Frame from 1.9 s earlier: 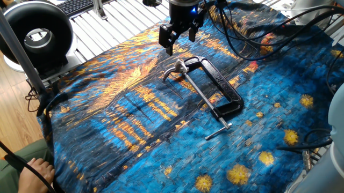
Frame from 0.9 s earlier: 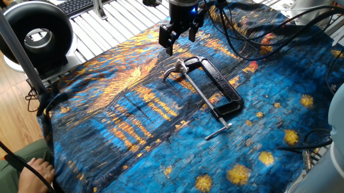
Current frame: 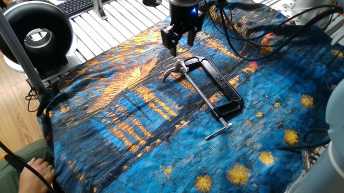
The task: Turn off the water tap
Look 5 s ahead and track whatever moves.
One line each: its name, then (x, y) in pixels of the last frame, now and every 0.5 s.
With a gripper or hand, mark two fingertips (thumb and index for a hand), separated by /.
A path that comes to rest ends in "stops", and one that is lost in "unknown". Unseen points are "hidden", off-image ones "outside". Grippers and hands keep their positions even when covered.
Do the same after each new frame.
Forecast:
person's hand: (27, 165)/(34, 158) (27, 165)/(34, 158) (27, 165)/(34, 158) (26, 165)/(34, 158) (25, 166)/(32, 159) (25, 166)/(33, 159) (60, 155)/(75, 143) (163, 135)/(181, 128) (206, 120)/(220, 119) (211, 117)/(223, 118) (208, 118)/(221, 118)
gripper: (182, 52)/(182, 52) (187, 56)/(188, 55) (188, 56)/(189, 56) (190, 59)/(190, 58) (188, 66)/(188, 65) (191, 66)/(191, 66) (200, 64)/(200, 64) (198, 65)/(198, 65) (192, 67)/(192, 67) (186, 69)/(187, 69) (183, 70)/(183, 70)

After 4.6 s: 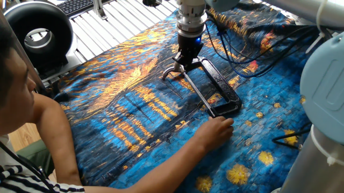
black C-clamp with silver screw: (210, 94) (208, 94) (206, 93) (205, 93) stops
person's hand: (211, 117)/(223, 117) (207, 118)/(220, 118) (203, 118)/(217, 118) (201, 118)/(215, 119) (202, 117)/(214, 121) (202, 118)/(213, 120) (201, 117)/(212, 119) (200, 114)/(211, 115) (199, 112)/(210, 113) (160, 80)/(175, 80) (170, 60)/(179, 57)
gripper: (186, 70)/(186, 69) (182, 70)/(183, 70) (181, 69)/(181, 69) (175, 67)/(175, 67) (170, 63)/(170, 63) (170, 61)/(170, 60) (170, 62)/(170, 62) (184, 65)/(184, 65) (202, 65)/(202, 65) (210, 66)/(210, 66) (210, 67)/(210, 66)

